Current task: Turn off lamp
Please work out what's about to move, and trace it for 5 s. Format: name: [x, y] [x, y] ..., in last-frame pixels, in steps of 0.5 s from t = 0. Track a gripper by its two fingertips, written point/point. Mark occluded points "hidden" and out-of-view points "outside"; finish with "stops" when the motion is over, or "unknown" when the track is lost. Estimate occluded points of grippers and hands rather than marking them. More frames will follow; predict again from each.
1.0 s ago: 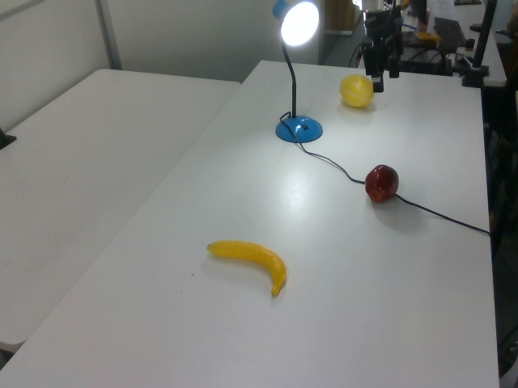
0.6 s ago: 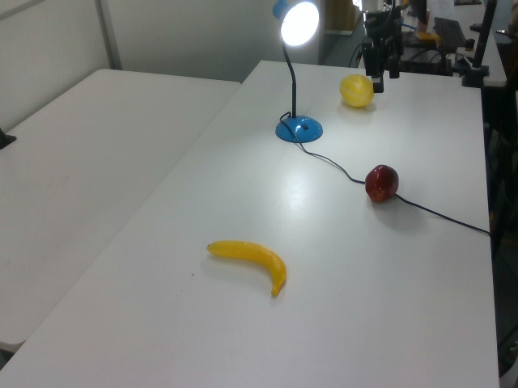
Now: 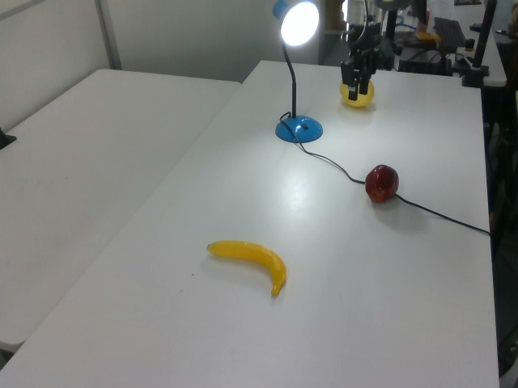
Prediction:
gripper: [364, 94]/[353, 100] [333, 102]/[333, 102] [323, 109]/[323, 110] [315, 112]/[314, 112] [307, 122]/[307, 122] [306, 126]/[306, 126] [306, 126]/[306, 126] [311, 134]/[311, 134] [316, 135]/[315, 135] [336, 115]/[332, 117] [361, 99]/[344, 113]

